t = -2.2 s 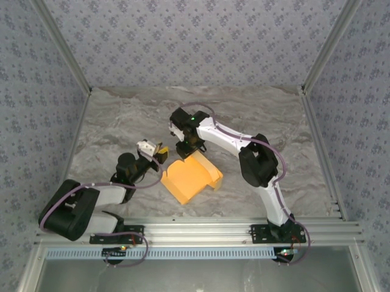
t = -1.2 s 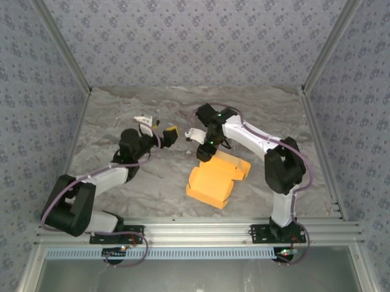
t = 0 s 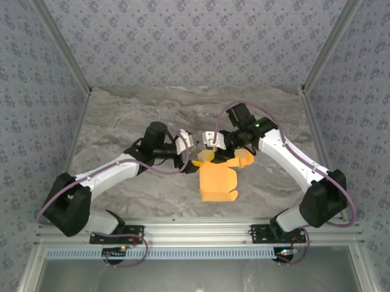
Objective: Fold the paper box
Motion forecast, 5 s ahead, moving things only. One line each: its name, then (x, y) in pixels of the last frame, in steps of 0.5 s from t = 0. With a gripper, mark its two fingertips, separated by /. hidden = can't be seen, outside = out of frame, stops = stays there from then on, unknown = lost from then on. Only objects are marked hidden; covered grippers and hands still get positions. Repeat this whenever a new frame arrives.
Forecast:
orange paper box: (223, 173) (221, 173) (222, 174) (223, 174) (222, 169) (217, 157) (216, 152) (215, 154) (215, 153) (215, 152) (212, 152)
robot's left gripper: (198, 143)/(202, 164) (203, 149)/(206, 167) (204, 153)/(206, 163) (204, 155)/(205, 164) (202, 152)/(205, 159) (192, 145)/(196, 151) (191, 142)/(194, 149) (191, 144)/(194, 150) (191, 143)/(194, 149) (191, 142)/(194, 149) (186, 143)/(191, 149)
robot's right gripper: (208, 159)/(207, 149) (208, 159)/(207, 149) (208, 159)/(207, 150) (208, 162)/(207, 151) (214, 155)/(215, 140) (254, 140)/(266, 138) (245, 132)/(253, 128) (230, 143)/(235, 136) (224, 140)/(229, 134) (220, 132)/(225, 129) (217, 130)/(219, 130)

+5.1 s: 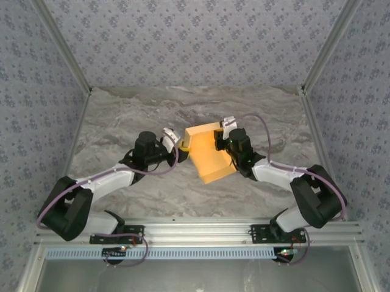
orange paper box: (211, 152) (210, 148) (209, 146) (209, 145) (209, 144) (210, 144) stops
robot's right gripper: (217, 130)/(219, 129) (215, 131)/(223, 128) (216, 137)/(224, 132) (208, 129)/(214, 127) (209, 128)/(217, 124) (214, 125)/(223, 121) (213, 120)/(221, 116) (212, 121)/(220, 115) (213, 119)/(221, 114) (214, 118)/(217, 117) (214, 120)/(222, 116)

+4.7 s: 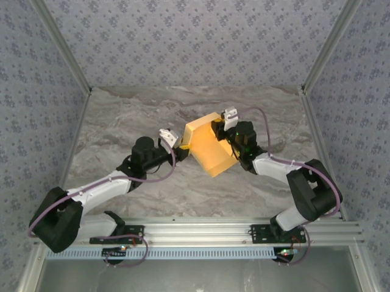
orange paper box: (211, 144) (212, 148) (211, 142) (211, 136) (210, 129) (208, 125) (205, 134) (204, 145) (204, 152) (205, 153) (206, 150)
robot's left gripper: (185, 140)/(190, 146) (186, 141)/(191, 146) (187, 138)/(192, 142) (180, 126)/(186, 129) (178, 123)/(185, 126) (162, 125)/(182, 127) (141, 142)/(162, 142) (156, 145)/(175, 147) (176, 133)/(191, 141) (195, 135)/(201, 141) (194, 139)/(195, 139)
robot's right gripper: (213, 118)/(217, 116) (219, 132)/(228, 126) (235, 132)/(248, 127) (229, 136)/(234, 147) (217, 132)/(218, 137) (227, 131)/(227, 132) (219, 135)/(220, 135) (209, 134)/(216, 130) (239, 135)/(247, 140) (243, 143)/(250, 150) (234, 136)/(240, 147)

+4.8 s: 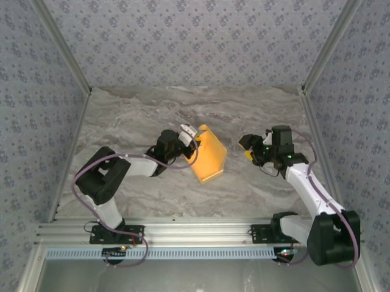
orange paper box: (207, 154) (205, 145) (205, 145) (205, 145) (204, 145) (210, 145) (216, 144) (221, 144) (221, 144) (220, 145) (219, 148)
robot's left gripper: (199, 137)/(200, 139) (184, 133)/(190, 136) (148, 129)/(164, 125) (170, 133)/(176, 118) (187, 135)/(188, 117) (192, 140)/(194, 122) (185, 144)/(189, 126) (197, 139)/(202, 121) (205, 142)/(208, 123) (203, 143)/(209, 127) (199, 149)/(207, 134)
robot's right gripper: (238, 143)/(244, 153) (234, 133)/(238, 147) (236, 127)/(239, 142) (227, 127)/(228, 142) (219, 127)/(220, 141) (215, 127)/(218, 138) (228, 129)/(235, 139) (239, 116)/(245, 128) (228, 123)/(233, 133) (230, 132)/(235, 140) (231, 142)/(237, 150)

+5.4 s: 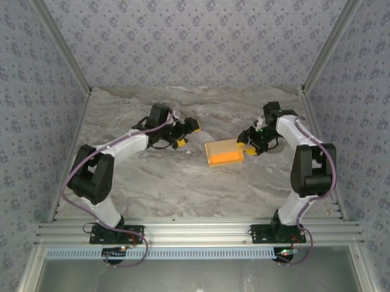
orange paper box: (224, 153) (229, 162) (229, 164) (229, 165) (228, 165) (222, 164) (219, 165) (214, 165) (208, 164) (206, 162) (204, 161)
robot's left gripper: (188, 141)/(199, 130) (193, 146)/(207, 139) (200, 156)/(215, 155) (196, 160)/(213, 164) (194, 158)/(211, 163) (187, 154)/(204, 156) (190, 165)/(206, 166) (188, 164)/(198, 164) (189, 161)/(193, 159) (188, 159)/(190, 157) (186, 157)/(187, 155)
robot's right gripper: (238, 146)/(246, 152) (241, 150)/(251, 157) (242, 158)/(253, 165) (244, 162)/(256, 168) (241, 160)/(251, 164) (236, 160)/(245, 161) (231, 158)/(238, 159) (228, 159)/(235, 160) (227, 158)/(234, 161) (225, 155)/(232, 160) (220, 155)/(226, 162)

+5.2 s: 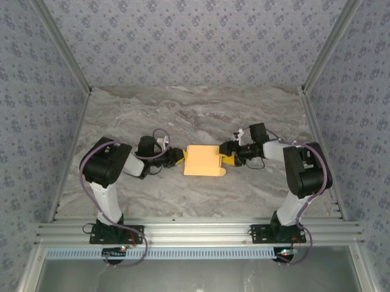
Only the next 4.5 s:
orange paper box: (204, 161) (200, 160) (199, 158) (199, 156) (201, 155) (205, 154) (210, 158) (215, 162) stops
robot's left gripper: (186, 157)/(187, 155) (184, 155)/(185, 154) (182, 154)/(183, 153) (181, 155)/(181, 153) (177, 155)/(181, 149) (171, 140)/(185, 153) (190, 157)/(197, 179) (199, 161)/(203, 174) (202, 161)/(204, 171) (202, 160)/(204, 168)
robot's right gripper: (216, 154)/(222, 160) (212, 154)/(218, 162) (212, 153)/(218, 161) (207, 156)/(212, 164) (204, 151)/(208, 157) (212, 150)/(216, 158) (222, 155)/(224, 163) stops

